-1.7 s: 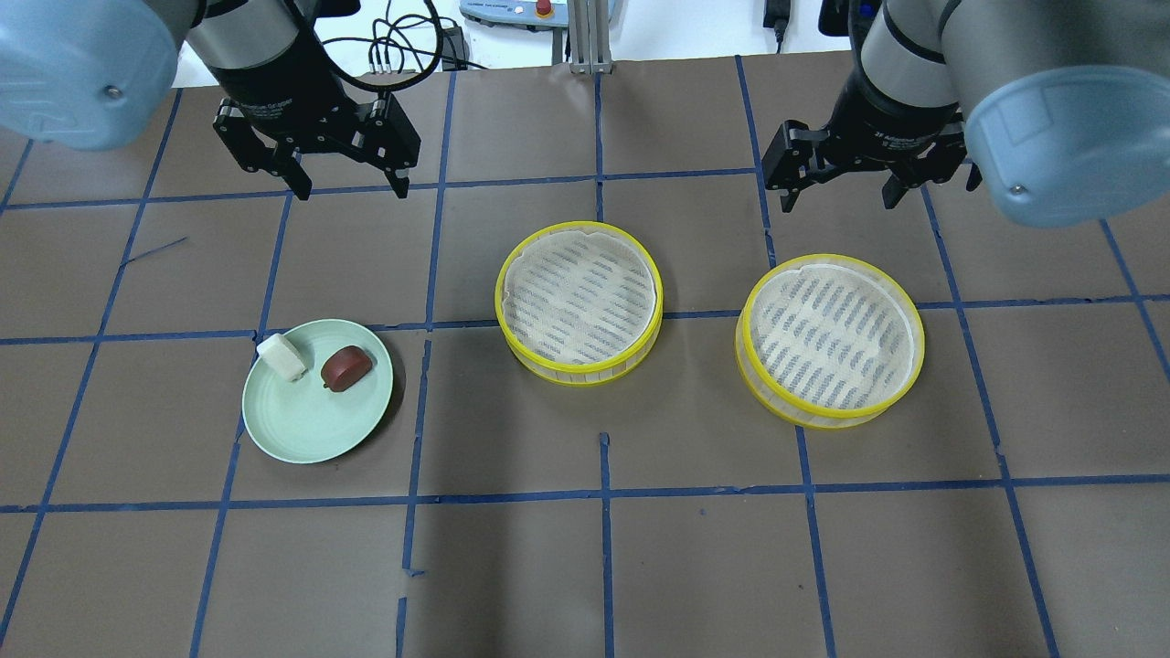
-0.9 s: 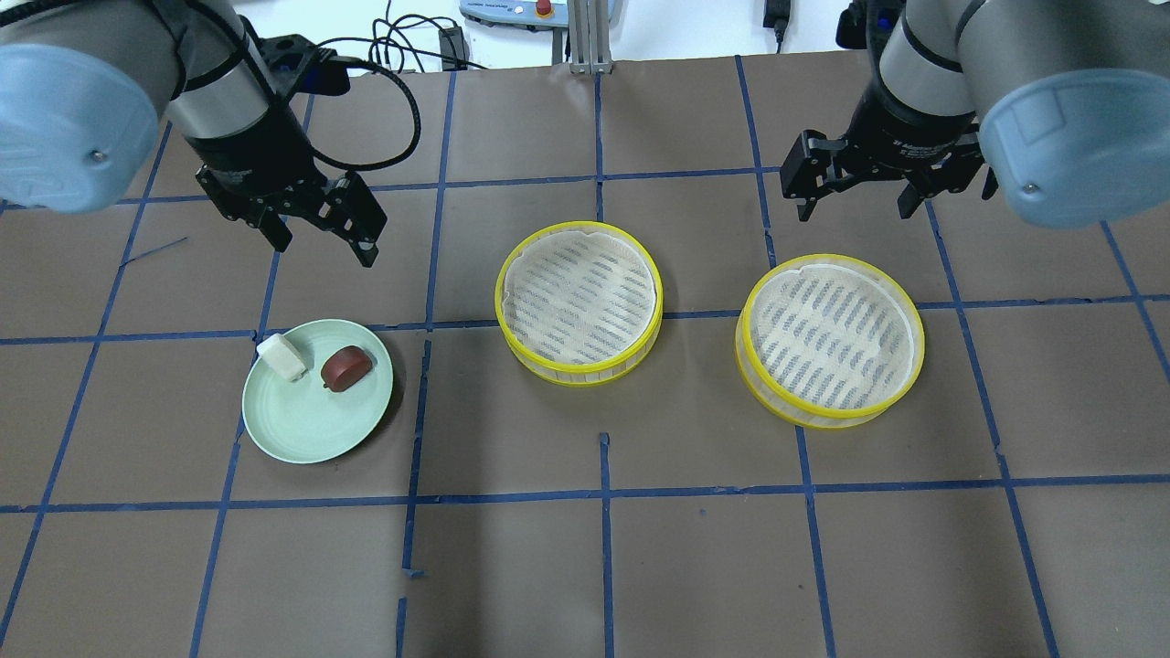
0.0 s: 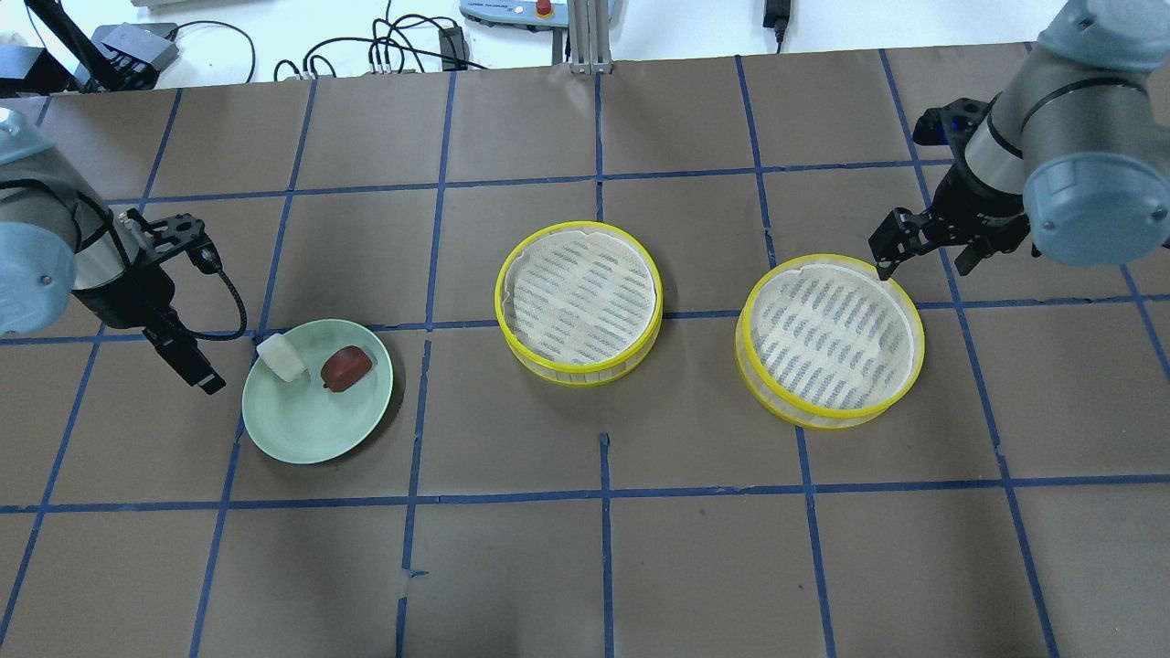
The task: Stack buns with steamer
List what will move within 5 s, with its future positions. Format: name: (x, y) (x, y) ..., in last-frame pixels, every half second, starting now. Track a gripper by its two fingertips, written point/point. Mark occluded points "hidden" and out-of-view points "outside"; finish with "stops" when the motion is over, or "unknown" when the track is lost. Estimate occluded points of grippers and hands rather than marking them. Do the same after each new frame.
white bun: (282, 356) (284, 356) (289, 352) (297, 345) (294, 348) (295, 346) (322, 337) (410, 316) (520, 289) stops
yellow steamer tray: (830, 340) (830, 340) (827, 329) (822, 309) (831, 288) (835, 277) (840, 259) (841, 251) (839, 254) (801, 254) (689, 269)
robot's left gripper: (194, 349)/(221, 388) (251, 333)/(259, 377) (285, 335)/(288, 364) (286, 331)/(289, 358) (281, 320)/(287, 354) (293, 328)/(295, 341) (307, 329)/(309, 332) (420, 287)/(422, 287) (512, 255)/(518, 254) (491, 247)/(533, 231) (423, 283)/(474, 286)
robot's right gripper: (882, 273)/(955, 269) (867, 302)/(931, 298) (881, 297)/(927, 294) (901, 295)/(907, 295) (912, 279)/(918, 279) (928, 266)/(935, 266) (937, 247)/(944, 247) (939, 227)/(946, 227) (933, 242)/(941, 242) (914, 243)/(921, 243) (782, 259)/(789, 259)

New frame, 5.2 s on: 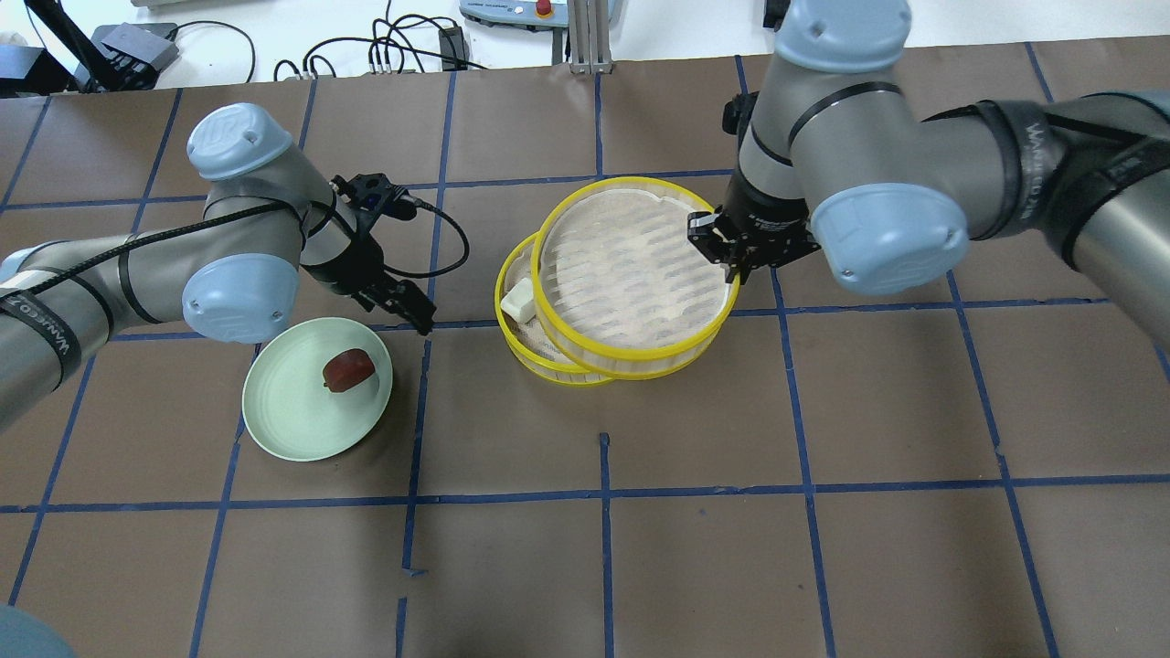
brown bun: (349, 369) (349, 370) (347, 375) (352, 367) (381, 314) (439, 240) (526, 222) (529, 246) (587, 307) (616, 334) (616, 334)
yellow steamer tray: (634, 278) (587, 286) (576, 292) (573, 282) (576, 280) (581, 292) stops
robot's left gripper: (378, 306)/(430, 326) (323, 336)/(361, 374) (334, 361)/(363, 392) (345, 368)/(351, 373) (376, 318)/(381, 319) (436, 244)/(441, 242) (526, 225)/(531, 222) (526, 248)/(558, 229) (506, 243)/(563, 208) (438, 212)/(508, 183) (308, 218)/(397, 209)
robot's right gripper: (734, 274)/(742, 275) (676, 290)/(682, 291) (665, 295)/(672, 296) (663, 284)/(669, 284) (663, 279)/(670, 279) (651, 277)/(686, 280) (682, 241)/(741, 245) (804, 193)/(880, 194) (852, 135)/(948, 133) (849, 152)/(943, 150) (837, 168)/(931, 166)

